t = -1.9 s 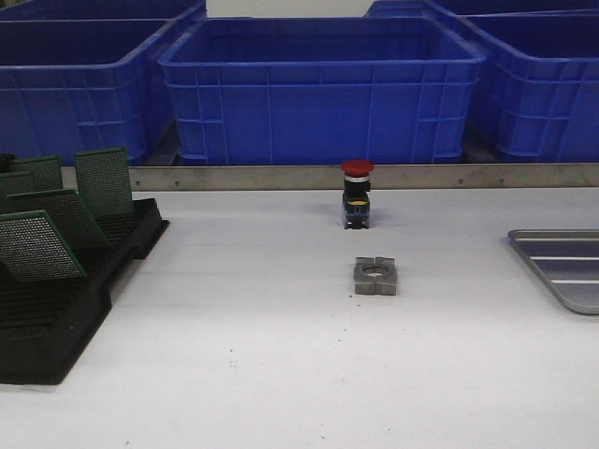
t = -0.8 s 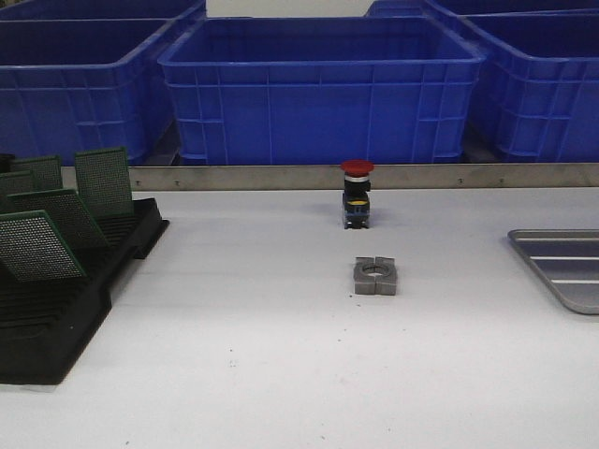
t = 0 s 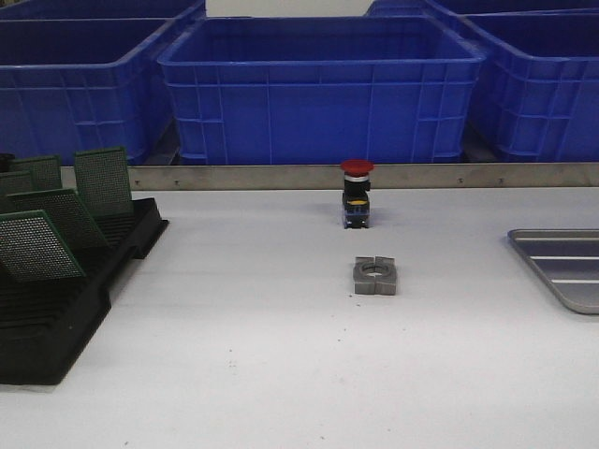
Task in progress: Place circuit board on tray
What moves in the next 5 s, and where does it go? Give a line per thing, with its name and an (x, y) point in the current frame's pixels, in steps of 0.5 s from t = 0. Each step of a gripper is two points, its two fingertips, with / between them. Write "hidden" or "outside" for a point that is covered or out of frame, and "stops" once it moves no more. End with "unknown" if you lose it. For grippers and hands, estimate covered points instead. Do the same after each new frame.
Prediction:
green perforated circuit board: hidden hidden hidden hidden (189, 129) (231, 138) (273, 147) (276, 144) (277, 141) stops
left gripper: outside outside outside outside (194, 120)/(196, 110) (237, 128)/(238, 118) (281, 136)/(281, 125) (284, 133)/(284, 121) (285, 130)/(285, 118) stops

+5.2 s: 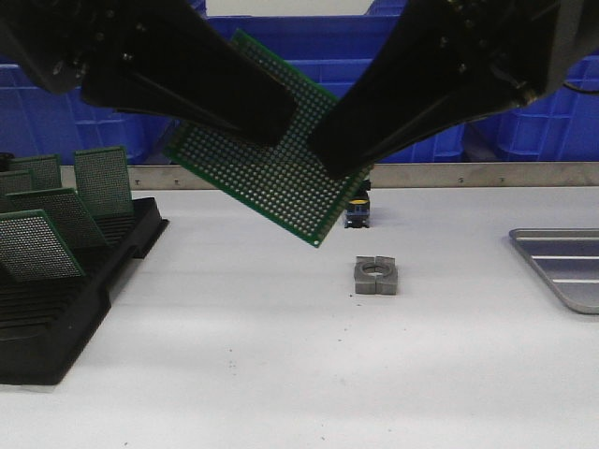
green perforated circuit board: (277, 138) (298, 146) (465, 171) (576, 239) (583, 262) (584, 279) stops
green perforated circuit board: (34, 246) (34, 246) (34, 246) (34, 246) (34, 246) (34, 246) (33, 246) (50, 238) (181, 172) (295, 116) (302, 123)
left gripper: (285, 127)/(285, 116) (291, 134)/(289, 120) (287, 134)/(280, 112) (286, 132)/(279, 110) (154, 154)/(162, 114) (30, 184)/(52, 128) (12, 242)/(34, 189) (50, 236)/(50, 216) (181, 156)/(182, 141) (296, 89)/(297, 78) (311, 100)/(312, 88)
right gripper: (320, 159)/(328, 145) (340, 163)/(346, 152) (494, 174)/(498, 165) (589, 239)/(583, 168) (589, 234)/(592, 164) (585, 225)/(595, 161) (585, 225)/(595, 161) (569, 221)/(582, 158) (476, 194)/(490, 134) (389, 172)/(402, 119) (339, 175)/(347, 155)

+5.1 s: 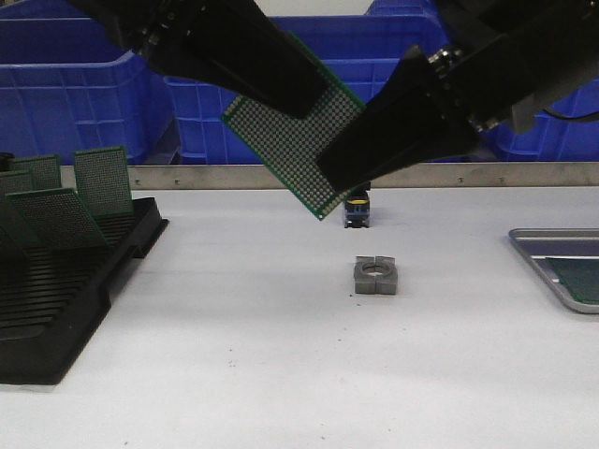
green perforated circuit board: (304, 125) (401, 176) (592, 221) (582, 268) stops
left gripper: (315, 103)/(315, 91) (323, 111)/(318, 89) (324, 111)/(318, 89) (319, 112)/(313, 89) (264, 92)/(259, 74) (79, 8)/(73, 2) outside outside outside outside outside
right gripper: (327, 176)/(332, 165) (375, 210)/(380, 198) outside outside outside outside outside outside outside outside outside

